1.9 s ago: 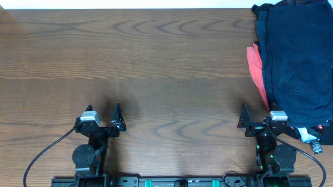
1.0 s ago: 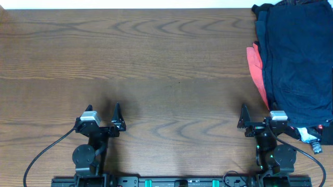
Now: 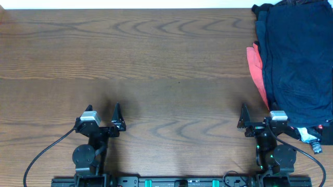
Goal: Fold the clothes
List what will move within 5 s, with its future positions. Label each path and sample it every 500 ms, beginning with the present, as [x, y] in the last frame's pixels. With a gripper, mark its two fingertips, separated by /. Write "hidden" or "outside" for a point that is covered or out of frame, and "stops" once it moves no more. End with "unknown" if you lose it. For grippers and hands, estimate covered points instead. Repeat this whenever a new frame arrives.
robot's left gripper: [93, 106]/[118, 104] [93, 106]/[118, 104] [93, 106]/[118, 104] [91, 106]/[117, 104] [91, 106]/[117, 104] [92, 105]/[117, 103] [87, 86]/[114, 82] [90, 73]/[117, 70] [96, 81]/[121, 77] [100, 86]/[124, 81] [100, 86]/[124, 81]
robot's right gripper: [244, 103]/[272, 103] [244, 103]/[272, 103] [244, 103]/[272, 103] [244, 103]/[273, 103] [246, 101]/[275, 100] [246, 101]/[276, 100] [253, 90]/[287, 88] [254, 53]/[288, 49] [245, 57]/[272, 56] [272, 76]/[294, 80] [269, 90]/[285, 92]

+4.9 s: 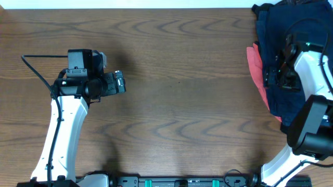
navy blue shorts: [300, 64] [300, 64] [296, 60] [273, 52] [212, 56] [204, 58] [196, 61] [191, 62] stops
robot's left gripper: [100, 86]/[124, 81] [100, 86]/[124, 81] [97, 75]/[120, 71] [84, 68]/[110, 64] [58, 80]/[84, 70] [58, 81]/[83, 70] [80, 85]/[103, 77] [113, 85]/[133, 84] [125, 86]/[142, 86] [133, 86]/[136, 86] [126, 88]/[127, 88]
robot's right gripper: [268, 87]/[287, 90] [278, 90]/[278, 90] [286, 66]/[286, 66] [220, 46]/[220, 46] [148, 82]/[148, 82] [132, 86]/[140, 80] [179, 64]/[200, 58] [196, 58]/[217, 54] [197, 58]/[216, 53] stops

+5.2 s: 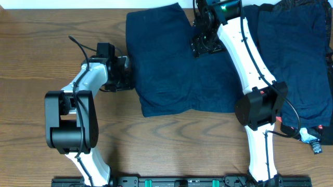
navy blue shorts: [191, 62] [191, 62] [191, 62] [189, 63] [170, 67] [153, 71] [152, 72] [152, 72] [165, 70] [187, 67] [190, 67]
robot's left gripper: [125, 86]/[135, 85] [131, 79]/[143, 79] [137, 81]/[146, 81] [133, 81]/[134, 81] [107, 91]/[108, 90] [90, 105]/[105, 100] [71, 82]/[97, 72] [67, 79]/[94, 69] [75, 76]/[101, 67] [89, 54]/[114, 49] [102, 57]/[123, 54]
robot's right gripper: [196, 55]/[215, 51] [196, 55]/[215, 51] [196, 56]/[216, 52] [196, 56]/[215, 51] [196, 56]/[214, 51] [194, 56]/[213, 52] [202, 65]/[218, 64] [203, 82]/[214, 82] [223, 71]/[223, 71] [234, 44]/[257, 45] [213, 50]/[236, 48]

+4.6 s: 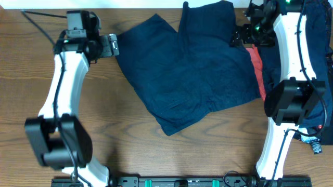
navy blue shorts: [190, 67] [190, 67] [190, 67] [181, 71] [164, 80] [146, 90] [145, 89] [161, 78] [177, 69] [182, 68] [182, 68]
robot's left gripper: [92, 49]/[116, 45] [101, 56]/[123, 53] [110, 56]/[131, 54] [120, 57]/[121, 57] [80, 92]/[81, 91] [60, 114]/[81, 100] [60, 90]/[82, 75] [60, 70]/[84, 57] [65, 67]/[90, 57] [68, 78]/[95, 68] [74, 108]/[100, 95]
robot's right gripper: [231, 45]/[254, 45] [211, 50]/[233, 47] [201, 53]/[223, 48] [201, 52]/[223, 49] [199, 56]/[221, 54] [206, 72]/[230, 73] [211, 83]/[220, 82] [223, 59]/[223, 59] [231, 27]/[255, 28] [221, 42]/[243, 43] [210, 78]/[236, 80]

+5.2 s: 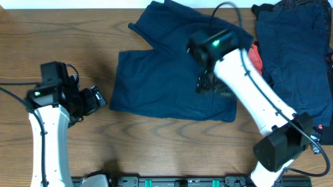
navy blue shorts: [182, 68] [182, 68] [182, 68] [182, 68] [182, 68] [182, 68] [180, 68] [177, 69] [173, 70] [171, 70] [170, 69]
robot's left gripper: [80, 115]/[104, 101] [92, 112]/[109, 97] [103, 112]/[121, 100] [105, 108]/[121, 97] [108, 106]/[118, 99] [110, 109]/[120, 102] [116, 105]/[116, 105] [107, 113]/[107, 113] [107, 117]/[108, 116] stops
robot's right gripper: [210, 93]/[238, 98] [212, 100]/[235, 110] [213, 93]/[239, 105] [233, 103]/[253, 115] [234, 113]/[247, 120] [233, 113]/[246, 121] [230, 112]/[241, 119] [215, 123]/[226, 129] [215, 122]/[227, 130] [210, 118]/[225, 126] [216, 115]/[235, 125]

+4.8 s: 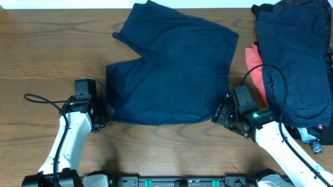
navy blue shorts: [170, 69] [170, 69] [170, 70] [174, 74] [176, 79] [178, 84] [179, 88] stops
robot's left gripper: [107, 117]/[108, 116] [107, 117]/[108, 116] [106, 117]/[107, 116] [104, 118]/[104, 118] [94, 126]/[95, 126] [97, 92]/[97, 91] [103, 52]/[103, 52] [113, 60]/[114, 60] [124, 78]/[137, 77] [133, 85]/[145, 85] [138, 86]/[145, 87]
robot's right gripper: [215, 115]/[231, 123] [214, 109]/[232, 120] [218, 119]/[220, 120] [231, 121]/[231, 121] [241, 135]/[241, 135] [236, 118]/[236, 118] [249, 93]/[249, 93] [246, 89]/[248, 90] [244, 90]/[248, 92] stops

